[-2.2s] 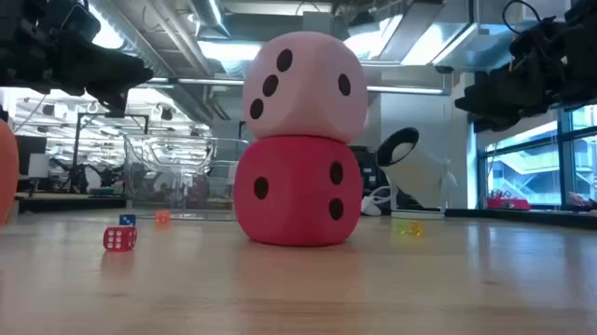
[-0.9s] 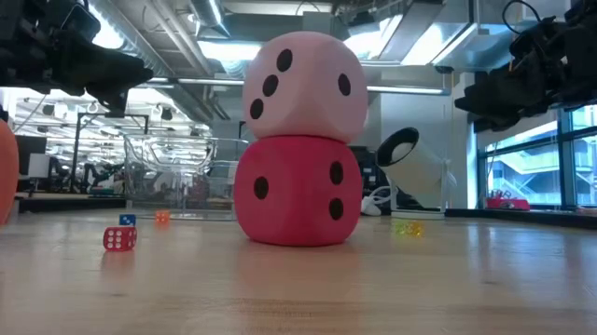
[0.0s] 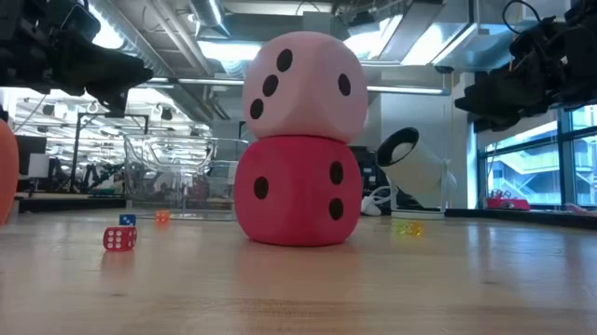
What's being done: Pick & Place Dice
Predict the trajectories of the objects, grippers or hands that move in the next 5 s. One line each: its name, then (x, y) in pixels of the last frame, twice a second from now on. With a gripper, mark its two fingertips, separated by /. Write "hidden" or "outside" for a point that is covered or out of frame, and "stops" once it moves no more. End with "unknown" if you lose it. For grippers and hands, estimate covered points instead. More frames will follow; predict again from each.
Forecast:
robot's left gripper: (153, 89)/(145, 82) (153, 89)/(145, 82) (153, 89)/(145, 82) (153, 88)/(145, 85) (153, 88)/(146, 80) (156, 72)/(149, 62) (161, 70)/(149, 50) (167, 42)/(151, 18) (190, 43)/(172, 19) (209, 53)/(189, 28) (218, 41)/(195, 8)
robot's right gripper: (464, 93)/(455, 104) (464, 93)/(455, 104) (464, 93)/(455, 104) (459, 80)/(453, 99) (453, 79)/(450, 99) (452, 73)/(450, 94) (465, 28)/(455, 51) outside/(443, 11) (397, 12)/(390, 36) (399, 21)/(390, 49) outside/(417, 17)

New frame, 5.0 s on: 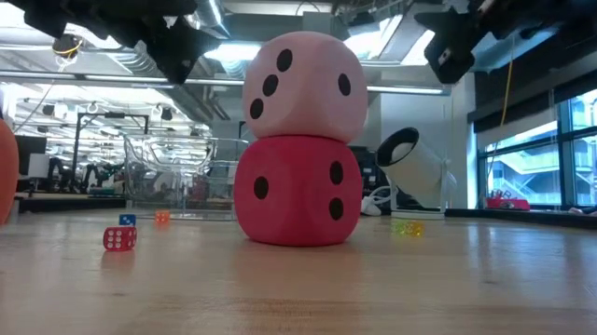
large pink foam die: (305, 87) (305, 87) (305, 87) (305, 87) (305, 87) (305, 87) (306, 87) (312, 87) (308, 85) (304, 75) (294, 59)
large red foam die: (298, 191) (298, 191) (298, 191) (298, 191) (298, 191) (298, 191) (299, 191) (305, 191) (303, 190) (320, 191) (341, 192)
robot's left gripper: (218, 41)/(195, 8) (228, 68)/(209, 34) (231, 86)/(215, 56) (234, 99)/(217, 66) (248, 123)/(232, 94) (252, 117)/(238, 90) (262, 101)/(250, 74) (281, 127)/(276, 106) (284, 122)/(279, 100) (290, 112)/(283, 85) (283, 89)/(271, 57)
robot's right gripper: outside/(417, 17) (456, 25)/(429, 53) (421, 93)/(408, 110) (393, 79)/(382, 99) (372, 95)/(361, 116) (367, 97)/(360, 116) (357, 78)/(352, 101) (346, 89)/(343, 111) (339, 83)/(337, 106) (321, 41)/(321, 72) (319, 37)/(319, 68)

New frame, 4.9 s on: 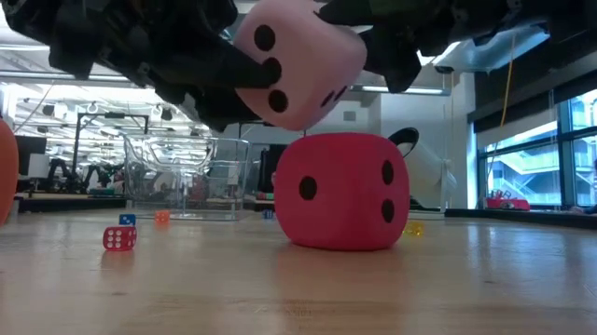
large pink foam die: (298, 62) (278, 43) (258, 25) (238, 6) (234, 34) (229, 62) (218, 84) (218, 111) (216, 124) stops
robot's left gripper: (290, 94)/(279, 61) (274, 69)/(261, 35) (247, 31)/outside (227, 24)/(219, 2) (226, 46)/(224, 32) (219, 78)/(221, 69) (206, 104)/(205, 91) (205, 128)/(205, 115) (205, 148)/(205, 136) (199, 157)/(200, 144) (200, 155)/(201, 142)
robot's right gripper: (318, 35)/(318, 67) (308, 12)/(310, 47) outside/(285, 15) outside/(266, 10) (252, 4)/(263, 28) (233, 34)/(245, 52) (215, 61)/(227, 78) (216, 88)/(228, 103) (214, 103)/(227, 117) (213, 108)/(226, 121) (218, 94)/(231, 107)

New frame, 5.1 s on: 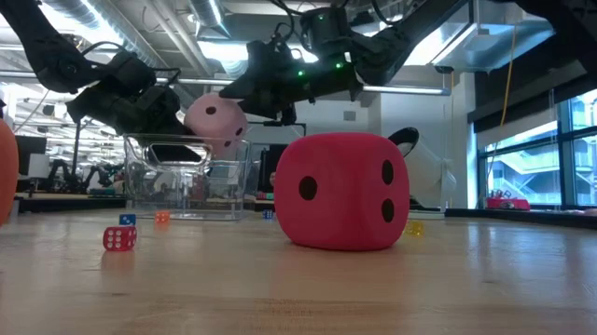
large pink foam die: (215, 125) (216, 128) (208, 147) (197, 183) (208, 188) stops
robot's left gripper: (200, 155)/(201, 142) (197, 160)/(198, 146) (196, 161)/(199, 146) (197, 159)/(198, 141) (216, 126)/(213, 105) (237, 68)/(225, 43) (222, 30)/(206, 7) (209, 28)/(195, 4) (210, 34)/(199, 11) stops
robot's right gripper: (219, 93)/(231, 107) (219, 98)/(231, 111) (224, 104)/(238, 113) (225, 105)/(238, 112) (241, 72)/(252, 82) (254, 67)/(262, 77) (279, 36)/(280, 54) (313, 94)/(315, 103) (308, 127)/(311, 134) (285, 155)/(288, 161) (268, 170)/(270, 176)

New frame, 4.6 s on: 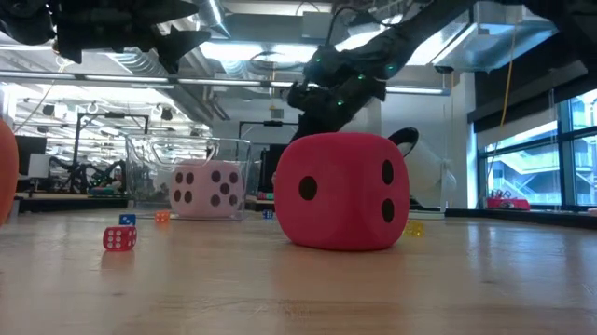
large pink foam die: (206, 189) (206, 189) (206, 189) (206, 189) (206, 189) (206, 189) (205, 189) (183, 188) (163, 187) stops
clear plastic bin: (188, 178) (188, 178) (188, 178) (189, 178) (190, 178) (190, 178) (189, 178) (168, 177) (155, 177) stops
robot's left gripper: (210, 34)/(199, 11) (210, 35)/(199, 11) (210, 35)/(199, 11) (210, 35)/(199, 11) (210, 35)/(199, 11) (210, 35)/(198, 11) (210, 35)/(198, 11) (210, 35)/(199, 11) (210, 35)/(198, 10) (212, 37)/(204, 14) (229, 67)/(227, 49)
robot's right gripper: (280, 160)/(282, 165) (267, 169)/(270, 176) (261, 156)/(264, 170) (263, 166)/(266, 177) (263, 214)/(271, 215) (262, 213)/(270, 214) (256, 208)/(265, 210) (224, 182)/(236, 187) (210, 165)/(224, 172) (213, 150)/(225, 161) (235, 25)/(239, 46)

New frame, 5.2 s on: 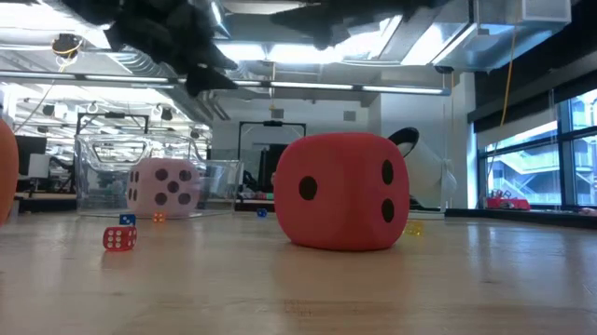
robot's left gripper: (236, 87)/(236, 71) (260, 106)/(263, 95) (277, 152)/(272, 147) (268, 185)/(264, 182) (270, 183)/(270, 181) (276, 198)/(276, 198) (268, 201)/(268, 200) (264, 202)/(264, 201) (261, 212)/(261, 212) (260, 214)/(259, 217) (259, 215)/(258, 217)
robot's right gripper: outside/(273, 18) outside outside outside outside stops

